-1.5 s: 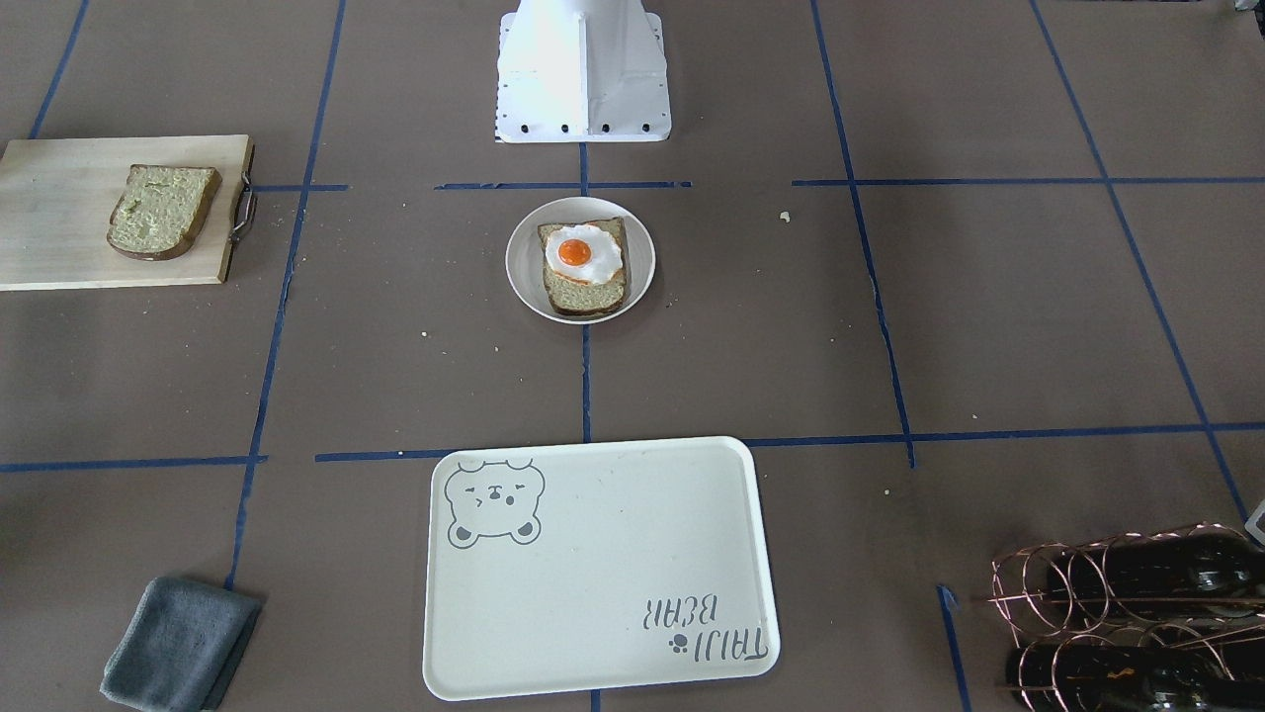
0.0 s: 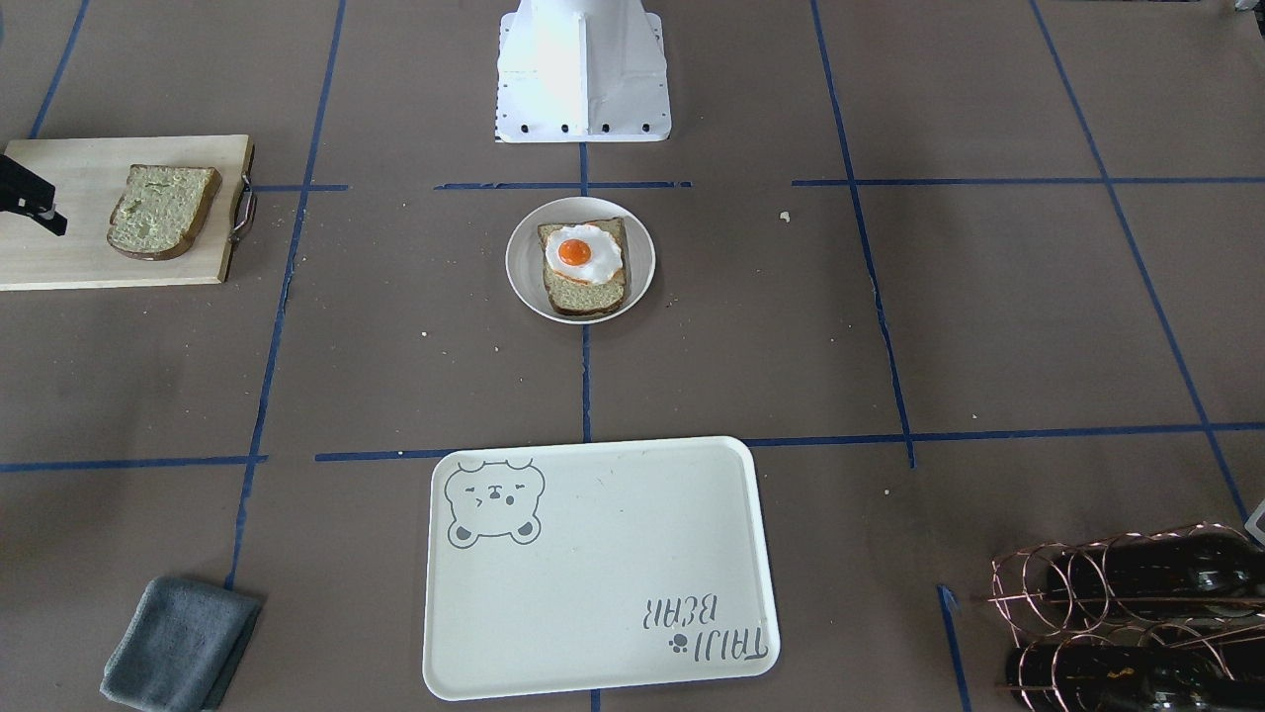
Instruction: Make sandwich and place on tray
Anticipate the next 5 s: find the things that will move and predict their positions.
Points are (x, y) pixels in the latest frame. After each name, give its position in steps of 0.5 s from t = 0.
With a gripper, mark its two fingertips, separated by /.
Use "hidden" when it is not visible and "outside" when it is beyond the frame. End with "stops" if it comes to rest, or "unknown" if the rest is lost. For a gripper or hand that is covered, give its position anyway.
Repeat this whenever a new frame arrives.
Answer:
bread slice: (162, 212) (162, 212) (162, 212) (162, 212) (162, 212) (162, 212) (168, 212) (175, 213) (261, 217) (401, 224) (503, 236)
robot's right gripper: (59, 230)/outside (119, 208)/(55, 211) (188, 206)/(133, 204) (156, 193)/(108, 192) (148, 207)/(104, 206) (135, 216)/(112, 215) (126, 218)/(121, 217) (138, 213)/(134, 213) (231, 216)/(227, 217) (399, 234)/(395, 236) (513, 246)/(509, 247)

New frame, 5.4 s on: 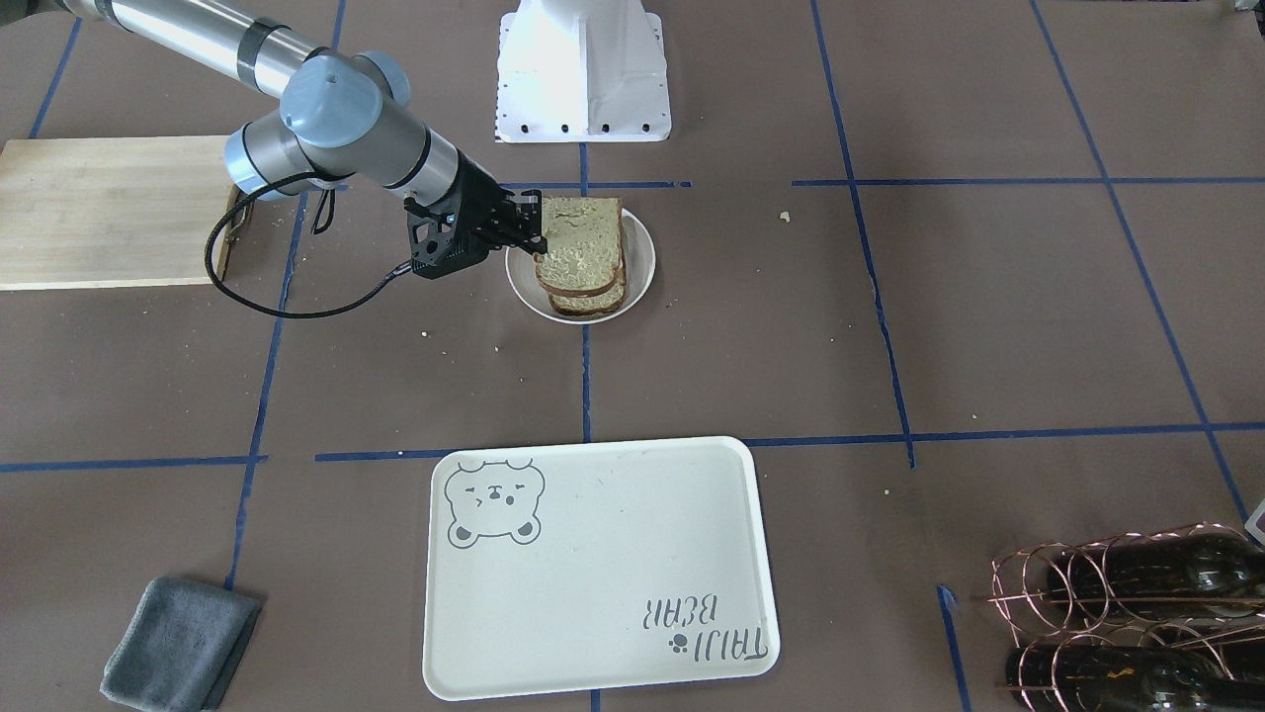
bread slice: (579, 245) (582, 248) (586, 250) (587, 251) (587, 251) (587, 251) (587, 251) (583, 249) (573, 245) (562, 240) (571, 362)
round white plate: (579, 259) (579, 259) (579, 259) (579, 259) (579, 259) (579, 259) (579, 259) (576, 258) (567, 254) (558, 250) (568, 371)
bread slice: (583, 267) (583, 267) (583, 267) (583, 267) (583, 267) (583, 267) (583, 267) (579, 265) (570, 261) (560, 257) (566, 375)
robot's left gripper: outside outside (1228, 244)/(1176, 206) (986, 265)/(935, 236) (722, 238)/(682, 228) (671, 249)/(651, 246) (653, 253)/(639, 251) (644, 255)/(630, 253) (635, 254)/(630, 253) (599, 238)/(596, 238) (573, 324)/(570, 325)
robot's right gripper: (544, 251)/(539, 252) (553, 258)/(548, 260) (561, 252)/(512, 268) (405, 241)/(350, 255) (249, 252)/(201, 255) (189, 258)/(142, 258) (175, 256)/(128, 255) (170, 255)/(122, 254) (169, 255)/(122, 254) (168, 256)/(120, 253) (157, 255)/(110, 250)

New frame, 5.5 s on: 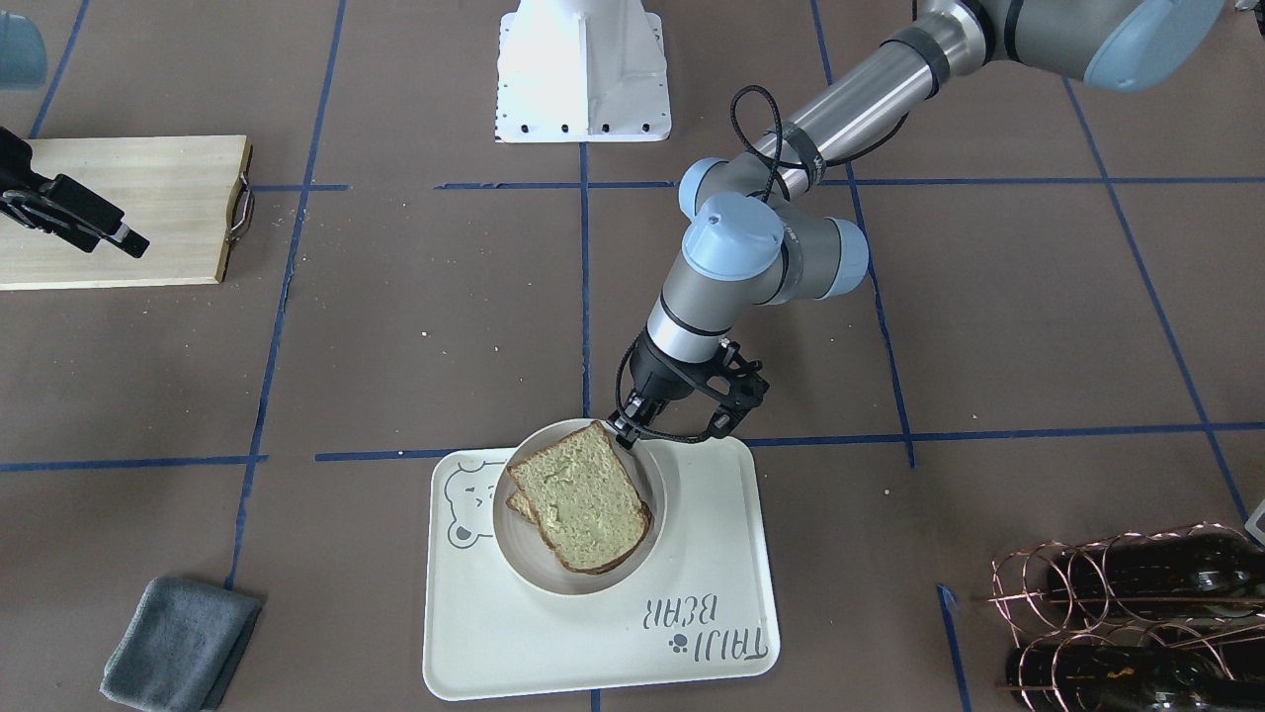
bread slice: (581, 498) (586, 518) (591, 536) stops
round white plate: (579, 506) (582, 523) (585, 538) stops
bread slice: (573, 506) (576, 522) (579, 536) stops
robot's left gripper: (622, 446)/(620, 448) (634, 474)/(633, 476) (649, 466)/(634, 479) (746, 388)/(724, 396) (944, 323)/(917, 317) (1241, 311)/(1204, 302) outside outside outside outside outside
robot's right gripper: (146, 252)/(100, 247) (142, 246)/(96, 242) (140, 248)/(94, 243) (82, 260)/(36, 254) outside outside outside outside stops

